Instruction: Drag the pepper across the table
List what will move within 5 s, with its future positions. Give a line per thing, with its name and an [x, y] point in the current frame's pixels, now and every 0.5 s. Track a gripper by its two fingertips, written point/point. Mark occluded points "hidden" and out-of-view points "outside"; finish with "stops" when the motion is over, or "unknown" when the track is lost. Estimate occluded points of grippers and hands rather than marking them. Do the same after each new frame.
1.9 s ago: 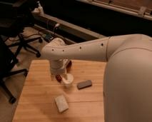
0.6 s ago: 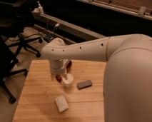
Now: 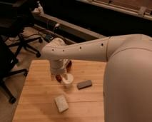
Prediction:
robot's right gripper: [53, 80]/[68, 79] [53, 80]/[68, 79] [53, 74]/[67, 70] [51, 73]/[63, 67] [53, 74]/[64, 67] [53, 78]/[63, 70] [53, 78]/[63, 71] [52, 77]/[62, 70] [52, 78]/[62, 71] [52, 78]/[61, 71] [52, 79]/[61, 72]

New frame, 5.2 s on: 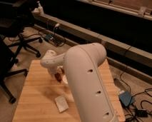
dark red pepper: [57, 76] [57, 76] [57, 76] [57, 76] [57, 77] [56, 77] [54, 77] [51, 78] [48, 78] [45, 79] [42, 79]
robot's right gripper: [52, 79]/[61, 72] [52, 80]/[61, 73] [53, 79]/[60, 74] [55, 78]/[59, 75] [54, 78]/[58, 75] [54, 78]/[58, 75] [52, 78]/[56, 75] [49, 79]/[53, 76] [45, 80]/[49, 76] [43, 81]/[46, 77] [40, 82]/[43, 78]

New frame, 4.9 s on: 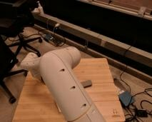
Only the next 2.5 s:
dark red pepper: [42, 79] hidden hidden hidden hidden [33, 82]
robot's right gripper: [41, 82]/[44, 78] [38, 83]/[41, 79] [35, 85]/[38, 81] [34, 86]/[37, 82] [32, 88]/[34, 83] [31, 88]/[34, 84]

